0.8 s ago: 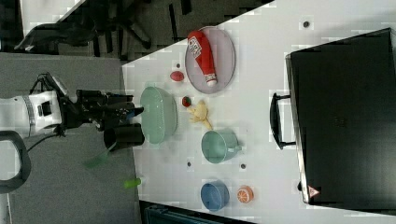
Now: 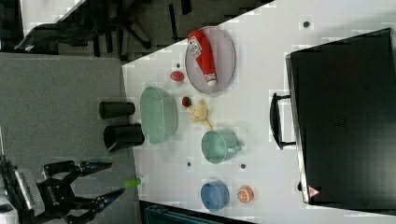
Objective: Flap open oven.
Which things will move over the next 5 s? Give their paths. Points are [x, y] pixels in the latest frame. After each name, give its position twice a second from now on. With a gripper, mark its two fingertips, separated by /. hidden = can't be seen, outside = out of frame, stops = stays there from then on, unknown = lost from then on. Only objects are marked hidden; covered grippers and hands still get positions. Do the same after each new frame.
oven door with black handle: [290, 121] [290, 121] [290, 121] [290, 121] [290, 121] [290, 121] [290, 121] [289, 121] [283, 120] [280, 120] [280, 119]
black robot gripper: [126, 189]/[112, 165] [150, 178]/[140, 162] [174, 167]/[168, 160] [220, 150]/[214, 145] [260, 135]/[253, 132] [272, 131]/[265, 128] [284, 126]/[277, 125] [290, 123]/[283, 122] [279, 124]/[274, 123] [274, 124]/[270, 123] [271, 124]/[267, 123]

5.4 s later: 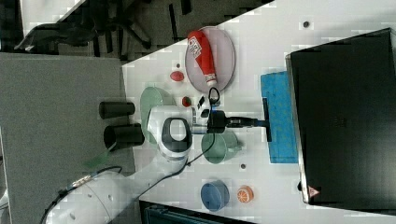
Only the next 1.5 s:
black robot gripper: [269, 124]/[265, 123] [211, 112]/[207, 110] [166, 118]/[162, 114] [136, 136]/[132, 130]

